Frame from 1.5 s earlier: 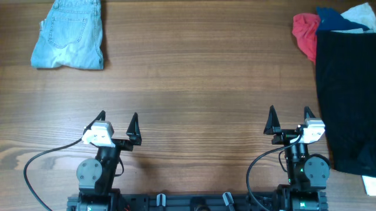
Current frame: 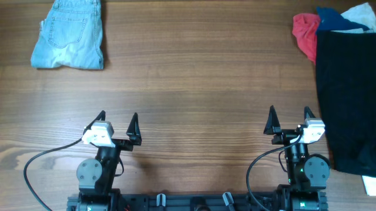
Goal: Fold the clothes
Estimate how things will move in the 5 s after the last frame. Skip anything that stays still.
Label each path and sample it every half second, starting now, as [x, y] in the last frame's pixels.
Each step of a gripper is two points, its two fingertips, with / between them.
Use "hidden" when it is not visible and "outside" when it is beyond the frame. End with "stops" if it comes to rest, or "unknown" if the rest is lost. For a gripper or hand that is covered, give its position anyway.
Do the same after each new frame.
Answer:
black shorts: [350, 101] [350, 101] [350, 101] [350, 101] [350, 101] [350, 101] [349, 101] [344, 101] [314, 101] [219, 92] [214, 96]
robot's right gripper: [273, 107]/[304, 107] [273, 107]/[304, 107] [285, 102]/[308, 101] [315, 22]/[349, 32] [314, 34]/[340, 39] [319, 46]/[334, 48] [326, 47]/[326, 47] [300, 29]/[301, 29] [278, 31]/[278, 31] [131, 76]/[143, 72] [232, 26]/[233, 27]

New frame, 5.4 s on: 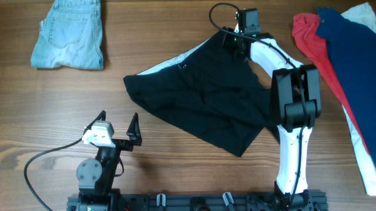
black shorts: [214, 96] [199, 103] [193, 105] [193, 105] [193, 105] [193, 105] [193, 105] [193, 105] [193, 105] [193, 105] [199, 107]
robot's right gripper: [227, 39]/[227, 39] [168, 48]/[170, 48] [252, 2]/[277, 17] [272, 89]/[303, 106] [236, 120]/[250, 130] [233, 113]/[242, 121] [234, 117]/[243, 125] [239, 117]/[240, 118] [272, 105]/[282, 114] [225, 116]/[236, 124] [261, 121]/[261, 122]

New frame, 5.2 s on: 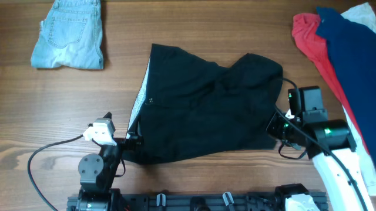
black shorts: [202, 107] [204, 111] [203, 111] [203, 111] [203, 111] [186, 100] [169, 89] stops
robot's left gripper: [111, 113]/[138, 114] [121, 115]/[146, 119] [154, 73]/[177, 79] [169, 54]/[169, 54] [170, 67]/[170, 67] [120, 57]/[123, 57] [122, 65]/[148, 62] [113, 132]/[141, 118] [115, 152]/[138, 134] [108, 158]/[128, 137] [118, 155]/[128, 142]
robot's right gripper: [268, 126]/[275, 130] [273, 96]/[293, 113] [266, 96]/[285, 110] [265, 99]/[284, 113] [264, 102]/[284, 116] [266, 95]/[284, 107] [242, 103]/[261, 115] [244, 115]/[267, 131] [239, 118]/[261, 134] [237, 118]/[259, 133] [232, 119]/[253, 133]

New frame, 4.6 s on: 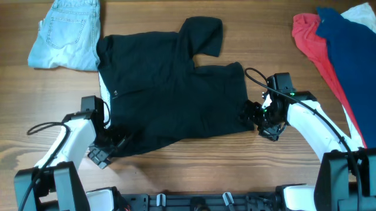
black shorts: [169, 89] [169, 88] [179, 94] [198, 107] [201, 100] [199, 97] [192, 96] [189, 96] stops
robot's left gripper: [112, 162]/[131, 140] [118, 154]/[128, 142] [131, 145]/[131, 145] [159, 160]/[159, 160] [143, 119]/[143, 119] [126, 94]/[129, 92] [124, 95]/[150, 84] [130, 103]/[149, 94] [130, 90]/[142, 84] [130, 83]/[138, 79] [119, 74]/[142, 63]
robot's right gripper: [237, 118]/[259, 133] [231, 122]/[252, 136] [253, 130]/[253, 130] [301, 132]/[301, 132] [287, 62]/[288, 62] [252, 43]/[255, 45] [237, 56]/[259, 71] [222, 82]/[239, 93] [227, 85]/[240, 95] [231, 73]/[233, 75] [228, 48]/[247, 61]

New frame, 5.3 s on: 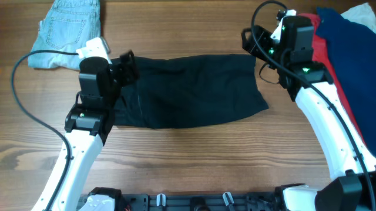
black shorts: [187, 91] [187, 93] [196, 89] [195, 89] [189, 95] [187, 96] [191, 95] [196, 94] [165, 95] [195, 101] [160, 94]
robot's left gripper: [110, 59]/[130, 52] [151, 80]/[151, 80] [116, 60]/[118, 59] [147, 101]/[147, 101] [125, 111]/[126, 110] [89, 108]/[108, 88] [102, 108]/[119, 91] [131, 101]/[135, 97] [96, 88]/[96, 88] [152, 79]/[152, 79] [112, 69]/[112, 69]
robot's right gripper: [243, 34]/[260, 43] [210, 76]/[212, 77] [235, 44]/[256, 56] [243, 95]/[247, 98] [260, 98]/[269, 107] [259, 75]/[280, 92] [258, 75]/[279, 91] [257, 75]/[278, 91] [254, 70]/[274, 87] [245, 77]/[261, 90] [236, 88]/[246, 95]

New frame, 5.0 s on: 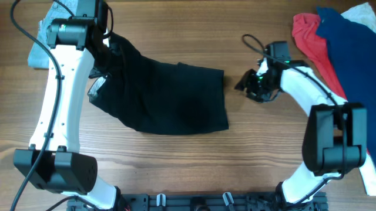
black shorts: [160, 94] [182, 98] [194, 101] [199, 100] [201, 99] [205, 97] [211, 94] [215, 92] stops
robot's left gripper: [112, 69]/[112, 69] [162, 71]/[162, 71] [195, 80]/[195, 80] [208, 79]/[209, 79] [210, 84]/[222, 84] [172, 73]/[173, 72] [172, 91]/[175, 90] [173, 88]/[176, 88] [170, 88]/[180, 87] [168, 88]/[182, 85] [168, 87]/[183, 84]
robot's right gripper: [236, 88]/[246, 95] [222, 91]/[232, 97] [222, 91]/[232, 96] [222, 91]/[232, 96] [236, 91]/[252, 100] [228, 73]/[230, 73] [226, 82]/[226, 82] [236, 94]/[238, 96] [243, 101]/[247, 104] [205, 67]/[212, 71] [229, 68]/[240, 74]

